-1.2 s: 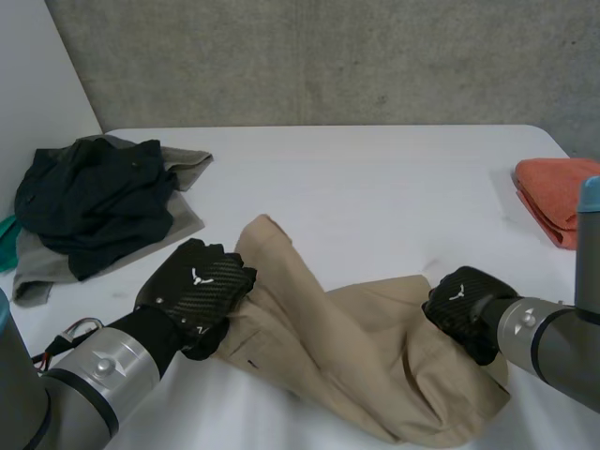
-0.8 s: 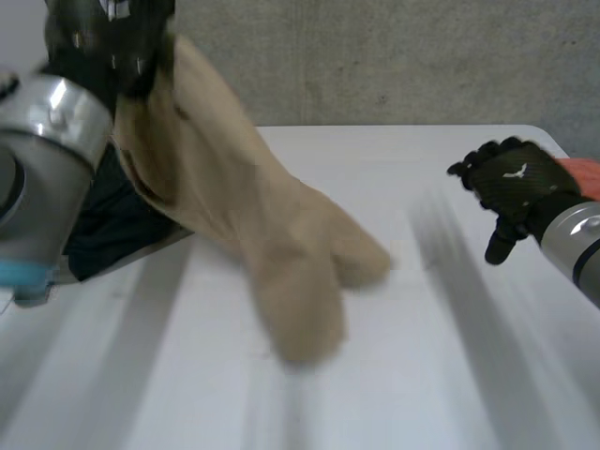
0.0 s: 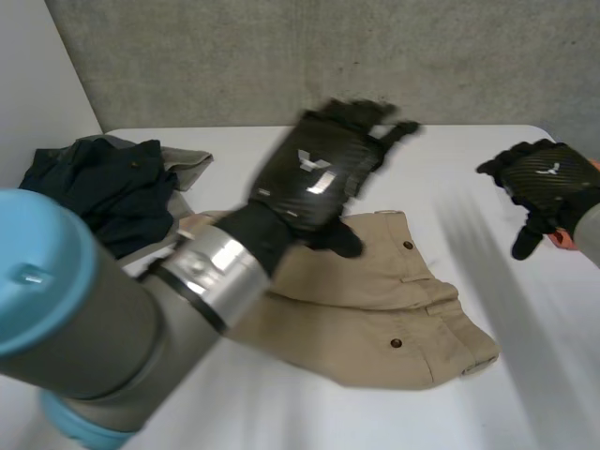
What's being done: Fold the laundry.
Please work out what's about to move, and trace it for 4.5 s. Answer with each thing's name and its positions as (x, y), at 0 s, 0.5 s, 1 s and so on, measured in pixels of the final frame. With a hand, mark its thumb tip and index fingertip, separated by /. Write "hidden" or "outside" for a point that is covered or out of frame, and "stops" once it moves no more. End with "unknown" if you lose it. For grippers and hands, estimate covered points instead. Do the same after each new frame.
khaki shorts: (337, 302) (336, 258) (334, 214) (333, 170) (344, 322) (344, 302) (350, 305) (350, 305) (350, 304) (351, 298)
left robot hand: (361, 251)/(418, 126) (317, 221)/(358, 126) (273, 191)/(298, 127) (229, 161)/(238, 127) (220, 448)/(226, 444) (222, 283)/(255, 231) (265, 394)/(303, 302) (299, 414)/(331, 347) (287, 368)/(311, 316) (304, 392)/(335, 343)
right robot hand: (517, 256)/(477, 171) (491, 224)/(458, 156) (465, 193)/(440, 141) (439, 161)/(421, 127) (513, 362)/(465, 333) (463, 251)/(453, 225) (456, 251)/(439, 225) (463, 254)/(446, 231) (465, 256)/(448, 231) (467, 258)/(450, 234)

